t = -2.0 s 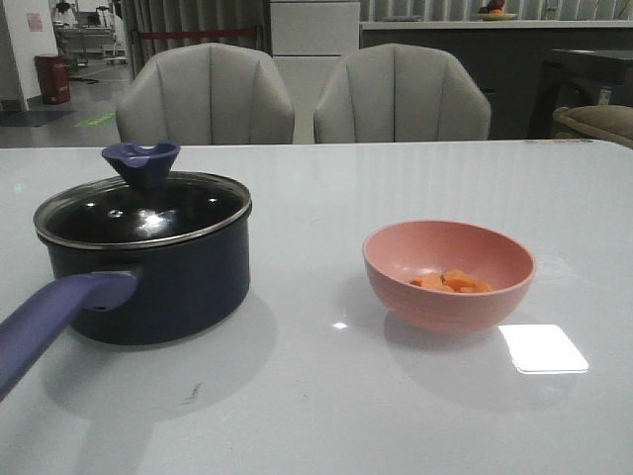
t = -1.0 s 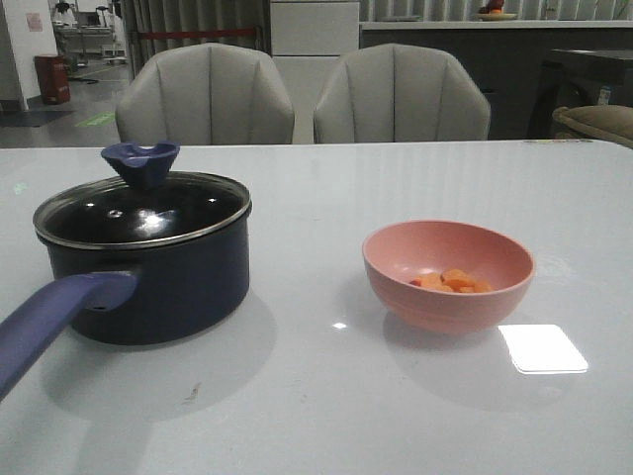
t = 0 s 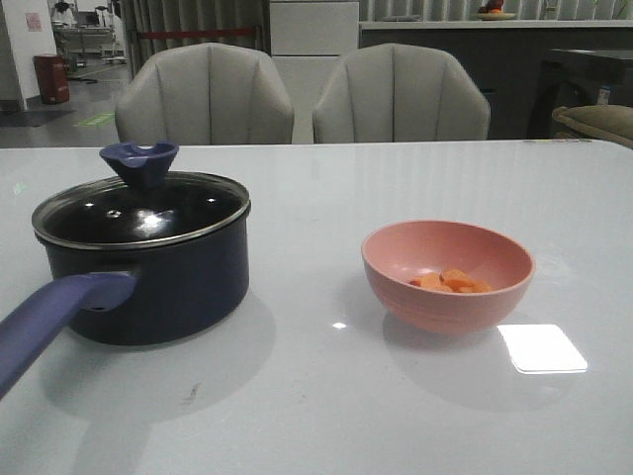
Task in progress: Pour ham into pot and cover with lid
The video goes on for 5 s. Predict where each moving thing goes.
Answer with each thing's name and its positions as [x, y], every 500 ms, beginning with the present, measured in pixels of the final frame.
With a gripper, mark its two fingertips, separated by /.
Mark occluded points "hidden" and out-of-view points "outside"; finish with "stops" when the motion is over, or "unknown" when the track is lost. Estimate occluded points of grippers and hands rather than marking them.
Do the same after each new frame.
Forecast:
glass lid with blue knob: [142, 203] [142, 203] [142, 203] [142, 203] [142, 203] [142, 203] [142, 203] [143, 203] [113, 175] [79, 143] hidden
robot's left gripper: outside outside outside outside [127, 163]/[207, 158] [180, 192]/[255, 189] [184, 231]/[259, 227] [193, 235]/[249, 232] [177, 205]/[233, 203] outside/[39, 165] outside

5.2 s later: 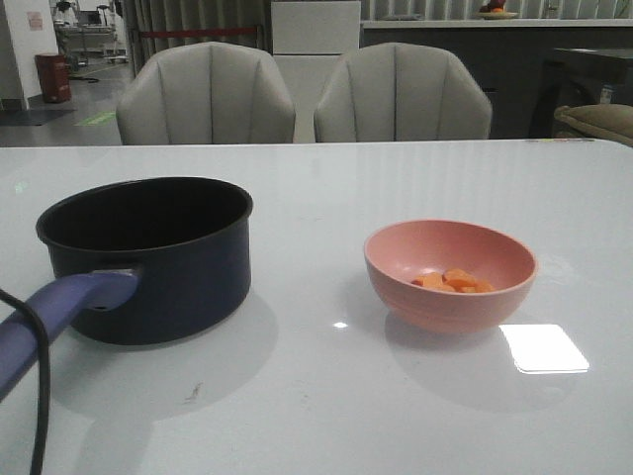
pink bowl: [449, 275] [449, 275] [449, 275] [449, 275] [449, 275] [449, 275] [449, 275] [449, 275] [450, 275] [451, 277] [426, 207]
orange ham slices: [452, 284] [452, 284] [452, 284] [452, 284] [452, 284] [452, 284] [452, 284] [452, 284] [452, 284] [452, 286] [427, 218]
robot's right gripper: outside outside outside outside outside outside outside outside [553, 157]/[622, 164] [506, 231]/[541, 236] [491, 182]/[511, 185]

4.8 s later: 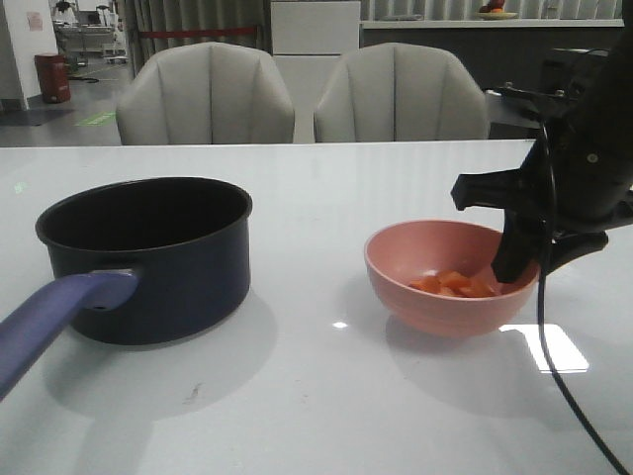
pink bowl: [452, 277] [376, 151] [217, 113] [130, 99] [127, 144] [128, 100] [145, 68] [325, 125] [442, 187] [436, 234] [432, 267]
orange ham slices: [452, 287] [379, 169] [232, 156] [153, 164] [145, 222] hidden hidden hidden hidden hidden hidden
robot's right gripper: [507, 230]/[528, 234] [416, 45]/[435, 49] outside outside [159, 52]/[166, 30] [211, 6]/outside outside [416, 42]/[433, 41] [483, 171]/[500, 171] [469, 209]/[503, 210] [501, 11]/[545, 15]

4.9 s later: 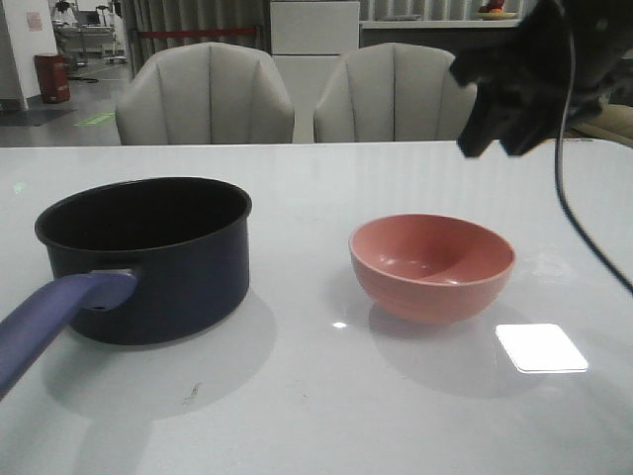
robot's right gripper: [479, 98]/[520, 100] outside outside stops

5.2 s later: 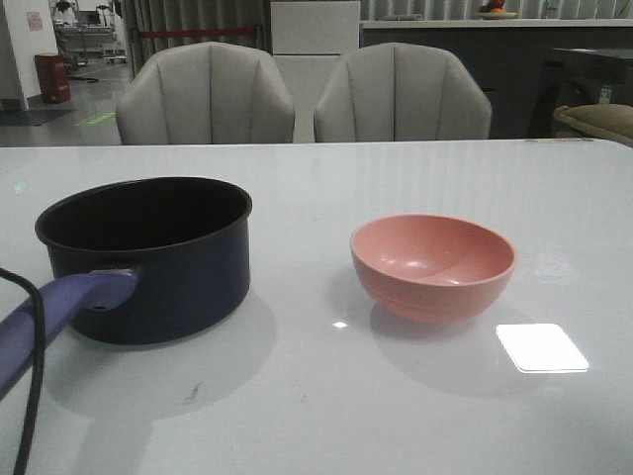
glass lid with blue knob: hidden hidden hidden hidden hidden hidden [11, 118] [144, 157] [140, 185] [139, 199] [142, 203]
robot's left gripper: outside outside outside outside outside outside [39, 145]/[94, 136] [192, 178]/[239, 174] [184, 201]/[231, 201] [186, 216]/[232, 218] [187, 226]/[242, 228]

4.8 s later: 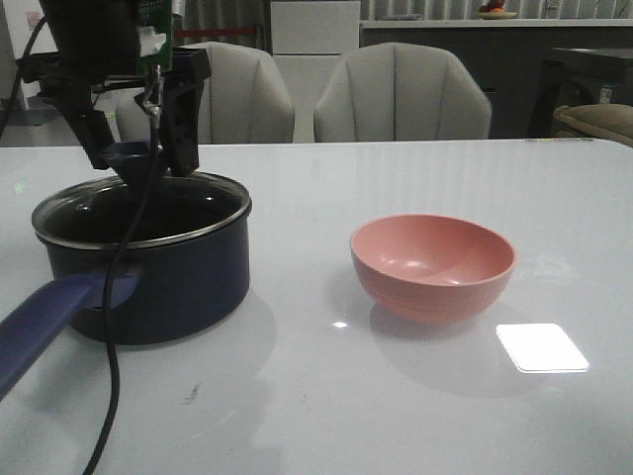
robot's left gripper: [187, 224]/[241, 225] [183, 179]/[239, 180] [61, 52]/[117, 52] outside outside stops

